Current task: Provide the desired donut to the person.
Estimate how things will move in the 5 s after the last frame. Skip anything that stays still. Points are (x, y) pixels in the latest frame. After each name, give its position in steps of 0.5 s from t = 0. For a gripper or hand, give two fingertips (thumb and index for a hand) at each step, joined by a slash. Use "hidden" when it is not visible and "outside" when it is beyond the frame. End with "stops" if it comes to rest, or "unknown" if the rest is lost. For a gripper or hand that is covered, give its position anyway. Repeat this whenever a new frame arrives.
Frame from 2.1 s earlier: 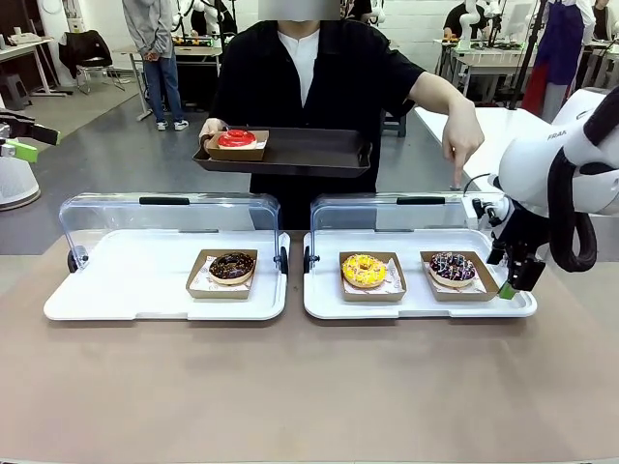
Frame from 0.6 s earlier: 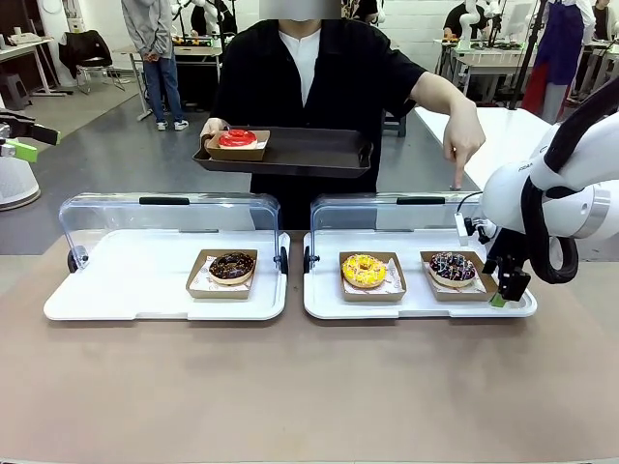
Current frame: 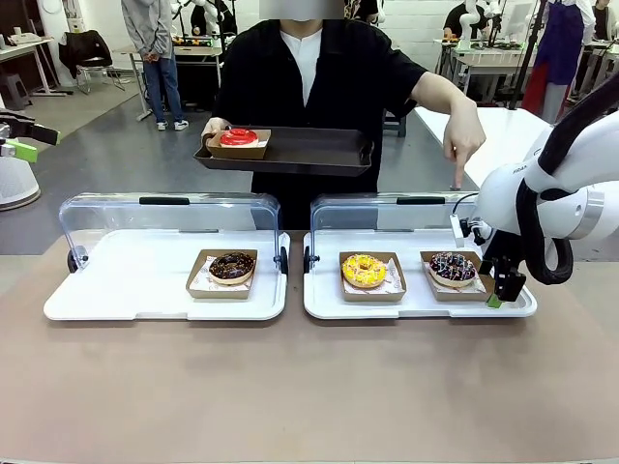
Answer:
white-drizzled chocolate donut in cardboard box: (458, 275) (458, 275) (456, 274) (458, 270) (461, 265) (482, 231) (488, 165) (488, 145) stops
red glazed donut in cardboard box: (239, 144) (239, 144) (238, 144) (237, 145) (237, 145) (239, 146) (243, 152) (240, 171) (238, 183) stops
dark serving tray with handles: (285, 151) (285, 152) (284, 152) (282, 153) (282, 153) (284, 153) (291, 159) (294, 178) (297, 189) stops
hand on the left: (226, 126)/(210, 140) (226, 126)/(210, 140) (225, 126)/(209, 140) (224, 127)/(208, 141) (224, 127)/(208, 141) (226, 128)/(210, 143) (226, 135)/(211, 151) (215, 152)/(201, 167) (208, 163)/(197, 180) stops
hand on the right: (449, 160)/(458, 188) (449, 160)/(458, 188) (448, 160)/(457, 188) (447, 159)/(457, 188) (451, 157)/(457, 184) (410, 138)/(418, 153) (380, 140)/(385, 159) (384, 160)/(390, 178) (389, 170)/(397, 187) stops
robot's right gripper: (483, 276)/(492, 306) (483, 293)/(485, 298) (484, 292)/(486, 301) (485, 296)/(485, 296) (495, 281)/(495, 281) (534, 248)/(534, 249) (541, 175)/(541, 176) (536, 151)/(537, 151) stops

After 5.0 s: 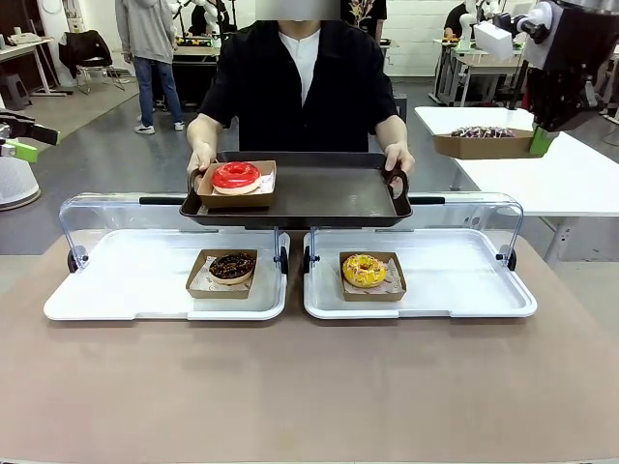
white-drizzled chocolate donut in cardboard box: (486, 143) (425, 139) (387, 152) (356, 163) (350, 169) (347, 176) (345, 180) (342, 180) (342, 182) (342, 175) (377, 159)
red glazed donut in cardboard box: (237, 184) (237, 183) (235, 179) (234, 177) (234, 177) (233, 177) (232, 178) (230, 179) (229, 181) (230, 174) (286, 163)
dark serving tray with handles: (296, 188) (296, 188) (295, 184) (294, 182) (294, 182) (293, 182) (291, 183) (289, 184) (288, 185) (289, 178) (333, 166)
hand on the left: (206, 164)/(195, 181) (206, 163)/(195, 180) (205, 161)/(194, 177) (204, 160)/(193, 175) (204, 160)/(193, 175) (203, 160)/(193, 176) (201, 160)/(192, 176) (199, 160)/(190, 176) (197, 162)/(189, 178) (198, 156)/(190, 172) (254, 151)/(253, 168)
hand on the right: (389, 168)/(399, 185) (388, 167)/(398, 184) (391, 165)/(396, 182) (393, 162)/(395, 180) (391, 162)/(395, 179) (389, 162)/(394, 179) (389, 162)/(394, 180) (385, 162)/(391, 180) (380, 165)/(389, 182) (378, 160)/(386, 176) (392, 144)/(404, 156)
robot's right gripper: (536, 152)/(537, 152) (470, 148)/(470, 149) (416, 166)/(416, 166) (377, 173)/(377, 174) (372, 181)/(372, 182) (368, 172)/(371, 186) (369, 169)/(374, 188) (371, 169)/(378, 189) (397, 146)/(412, 161) (457, 103)/(479, 118) (447, 107)/(469, 123)

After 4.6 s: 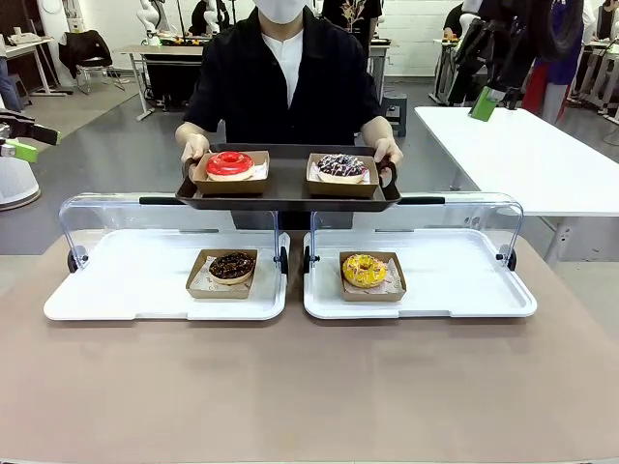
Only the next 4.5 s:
white-drizzled chocolate donut in cardboard box: (342, 174) (385, 156) (428, 137) (453, 127) (482, 130) (504, 145) (511, 151) (515, 155) stops
red glazed donut in cardboard box: (230, 172) (300, 160) (369, 149) (434, 144) (497, 150) (532, 167) (538, 174) (542, 178) stops
dark serving tray with handles: (289, 177) (343, 163) (398, 149) (444, 139) (491, 143) (519, 160) (524, 166) stops
hand on the left: (198, 155)/(191, 171) (268, 150)/(268, 168) (339, 146)/(346, 164) (413, 146)/(424, 160) (488, 156)/(491, 165) (535, 179)/(529, 188) (540, 184)/(542, 195) (543, 188)/(549, 199) stops
hand on the right: (378, 159)/(386, 175) (396, 140)/(409, 151) (414, 122)/(431, 127) (427, 116)/(444, 115) (446, 122)/(458, 119) (468, 136)/(479, 137) (474, 140)/(485, 141) (478, 142)/(489, 144) stops
robot's right gripper: (456, 103)/(478, 119) (447, 107)/(469, 123) (447, 107)/(469, 122) (452, 97)/(472, 112) (541, 113)/(551, 126) (552, 141)/(567, 158) (551, 136)/(566, 153) (549, 140)/(566, 159) (546, 151)/(563, 168) (549, 151)/(566, 168)

